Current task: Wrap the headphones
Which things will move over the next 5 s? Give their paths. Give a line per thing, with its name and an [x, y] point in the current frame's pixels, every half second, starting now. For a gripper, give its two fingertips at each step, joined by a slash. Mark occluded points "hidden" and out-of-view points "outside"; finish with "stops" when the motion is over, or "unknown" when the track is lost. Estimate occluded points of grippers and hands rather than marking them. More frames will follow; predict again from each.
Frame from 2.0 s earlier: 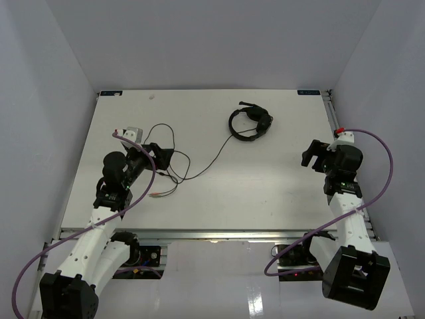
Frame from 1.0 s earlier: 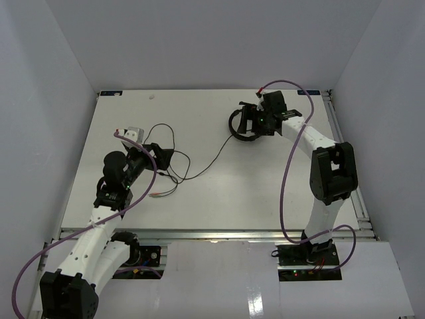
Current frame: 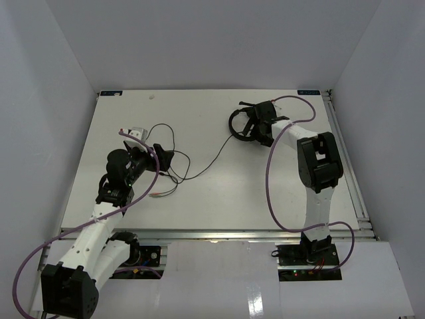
black wired headphones: [251, 122] [246, 128] [249, 139] [256, 162] [258, 166] [260, 169] [260, 169] [262, 168] [262, 158] [262, 153] [261, 148]
robot's left gripper: [153, 148]/[173, 152] [153, 148]/[173, 152] [153, 148]/[172, 152] [154, 148]/[173, 152] [154, 147]/[173, 152] [154, 146]/[173, 151] [154, 145]/[173, 151] [155, 146]/[174, 151] [188, 159]/[201, 174] [212, 176]/[219, 198] [234, 174]/[243, 191]
robot's right gripper: [246, 134]/[261, 142] [255, 138]/[259, 141] [266, 135]/[269, 135] [269, 152]/[270, 150] [266, 158]/[271, 147] [270, 166]/[287, 156] [279, 170]/[290, 168] [281, 167]/[281, 167] [278, 149]/[279, 148] [270, 135]/[270, 134] [269, 129]/[269, 128]

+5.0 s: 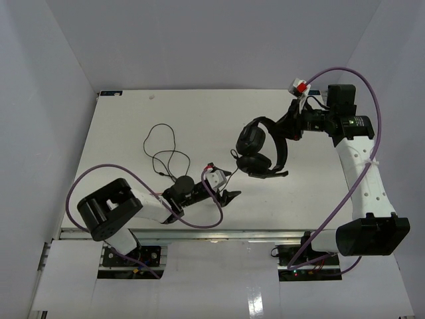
black wired headphones: [260, 149] [266, 137] [268, 125] [271, 113] [272, 106] [263, 115] [246, 140] [250, 150] [239, 152] [238, 154] [235, 172]
robot's left gripper: [232, 173]/[241, 191] [231, 180]/[237, 189] [239, 192]/[241, 196] [236, 197]/[239, 202] [239, 198]/[239, 198] [246, 206]/[246, 206] [258, 188]/[258, 188] [230, 165]/[230, 165] [239, 152]/[239, 152] [246, 169]/[246, 169] [224, 138]/[224, 138]
robot's right gripper: [268, 129]/[269, 128] [275, 123]/[275, 122] [281, 112]/[282, 111] [285, 103]/[285, 102] [290, 99]/[291, 98] [278, 106]/[279, 105] [272, 128]/[273, 128] [268, 127]/[269, 126] [256, 136]/[257, 135] [256, 137]/[257, 136] [248, 147]/[249, 146]

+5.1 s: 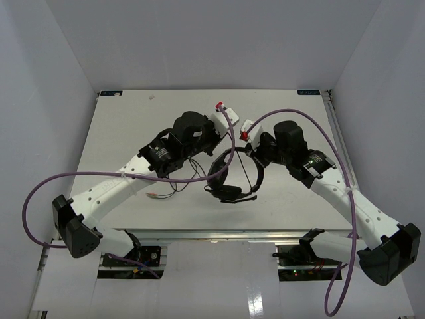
black wired headphones: [234, 177] [235, 181] [236, 183] [239, 172] [243, 160] [245, 151] [248, 138] [254, 111] [258, 88] [255, 97] [243, 128]
robot's left gripper: [221, 134]/[221, 134] [217, 134]/[217, 134] [217, 150]/[217, 150] [223, 156]/[223, 156] [229, 156]/[229, 157] [227, 160]/[228, 162] [225, 167]/[226, 168] [222, 178]/[223, 181] [227, 202]/[228, 204] [238, 193]/[238, 193] [233, 182]/[233, 182]
robot's right gripper: [246, 152]/[247, 151] [240, 160]/[240, 159] [243, 155]/[244, 154] [247, 147]/[248, 145] [250, 137]/[250, 136] [252, 127]/[253, 125] [258, 118]/[259, 116] [273, 90]/[274, 90] [282, 79]/[283, 79] [276, 91]/[278, 90] [268, 121]/[269, 120]

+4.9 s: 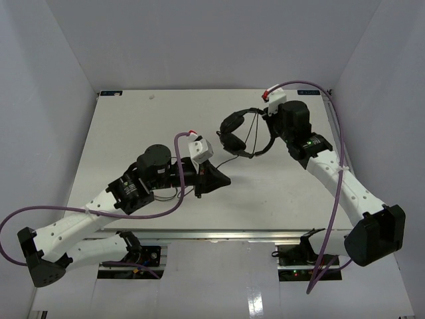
black wired headphones: [245, 133] [237, 110] [239, 144] [237, 162] [230, 165] [230, 151] [232, 157] [234, 153] [232, 148] [236, 159] [238, 169]
robot's left gripper: [231, 181]/[231, 181] [237, 195]/[237, 195] [234, 168]/[234, 168] [243, 161]/[243, 161] [248, 149]/[248, 149] [251, 163]/[251, 163] [236, 147]/[236, 147] [236, 155]/[236, 155] [238, 168]/[238, 168] [235, 162]/[235, 162] [227, 143]/[227, 143]
robot's right gripper: [269, 119]/[270, 119] [262, 99]/[263, 99] [255, 134]/[256, 133] [246, 142]/[247, 141] [245, 145]/[246, 144] [243, 135]/[244, 135] [251, 139]/[252, 138] [254, 137]/[255, 136] [250, 131]/[251, 130] [253, 140]/[254, 139] [252, 145]/[253, 144]

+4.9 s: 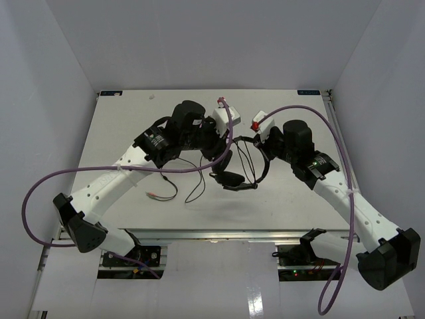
black wired headphones: [238, 165] [237, 177] [235, 173] [236, 154] [239, 136] [240, 130] [246, 114] [249, 104] [250, 99] [251, 101] [252, 102]
robot's left gripper: [228, 148]/[228, 148] [225, 134]/[225, 134] [223, 140]/[223, 140] [222, 156]/[224, 159] [222, 146]/[228, 156] [211, 137]/[223, 156] [228, 150]/[230, 153] [224, 173]/[232, 188] [224, 128]/[238, 140] [254, 134]/[257, 140] [257, 191]/[257, 191]
robot's right gripper: [254, 143]/[255, 142] [248, 153]/[249, 152] [245, 144]/[246, 142] [250, 125]/[251, 124] [254, 111]/[255, 110] [254, 108]/[255, 106] [265, 94]/[266, 93] [273, 85]/[275, 85] stops

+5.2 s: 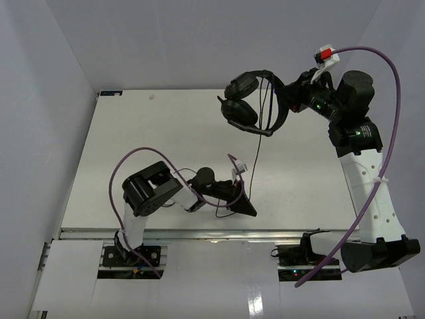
black wired headphones: [252, 102] [259, 101] [251, 115] [248, 136] [245, 147] [241, 156] [237, 165] [235, 167] [232, 162] [233, 146] [241, 119]
robot's left gripper: [257, 213]/[257, 213] [243, 219]/[243, 219] [265, 221]/[265, 221] [264, 198]/[264, 198] [266, 171]/[266, 171] [233, 141]/[233, 141] [237, 131]/[237, 131] [230, 136]/[230, 136] [227, 149]/[227, 150] [233, 158]/[233, 161] [236, 200]/[236, 201]
robot's right gripper: [277, 88]/[278, 88] [286, 87]/[287, 87] [277, 102]/[278, 101] [272, 122]/[273, 122] [264, 129]/[265, 128] [259, 134]/[260, 133] [250, 142]/[251, 140] [250, 139]/[250, 137] [243, 138]/[244, 136] [243, 118]/[244, 117] [260, 95]/[261, 93]

